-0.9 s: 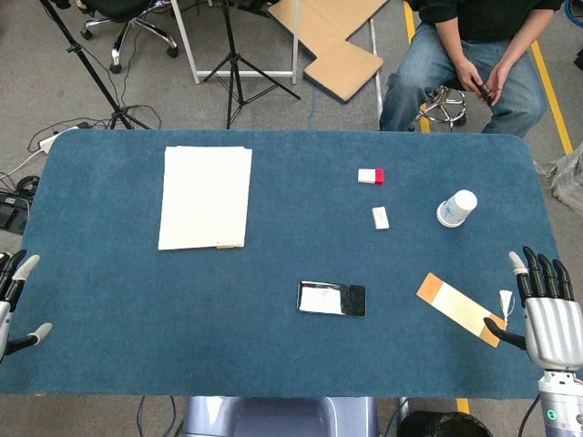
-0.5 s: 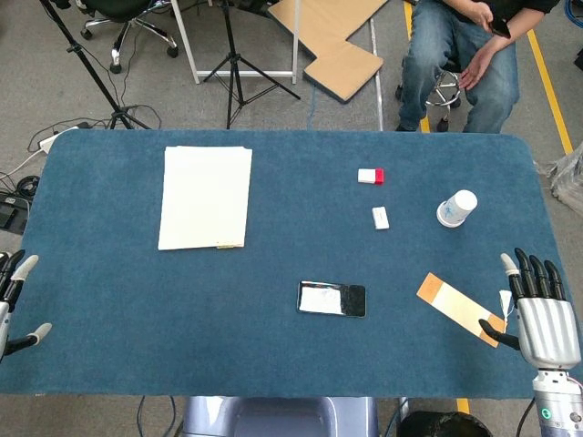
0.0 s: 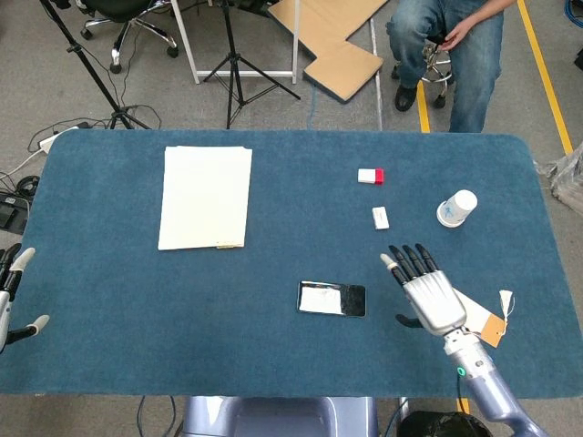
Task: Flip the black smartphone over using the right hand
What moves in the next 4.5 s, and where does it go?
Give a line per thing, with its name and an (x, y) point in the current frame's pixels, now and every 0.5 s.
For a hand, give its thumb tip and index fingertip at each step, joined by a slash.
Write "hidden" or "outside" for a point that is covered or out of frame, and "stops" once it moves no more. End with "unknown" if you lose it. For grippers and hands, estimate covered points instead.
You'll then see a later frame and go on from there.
black smartphone with light blue back: (332, 299) (332, 299) (332, 299) (332, 299) (333, 300) (323, 287) (302, 291) (292, 306) (299, 301) (310, 293)
right robot hand: (396, 316)/(382, 255) (342, 317)/(325, 267) (316, 318)/(300, 273) (314, 317)/(296, 275) (315, 317)/(300, 275) (306, 305)/(296, 258) (290, 293)/(289, 253) (288, 292)/(284, 267) (298, 291)/(297, 257) (324, 274)/(328, 229)
human hand on the right: (446, 38)/(440, 49) (433, 14)/(429, 29) (426, 2)/(432, 7) outside outside outside outside outside outside outside

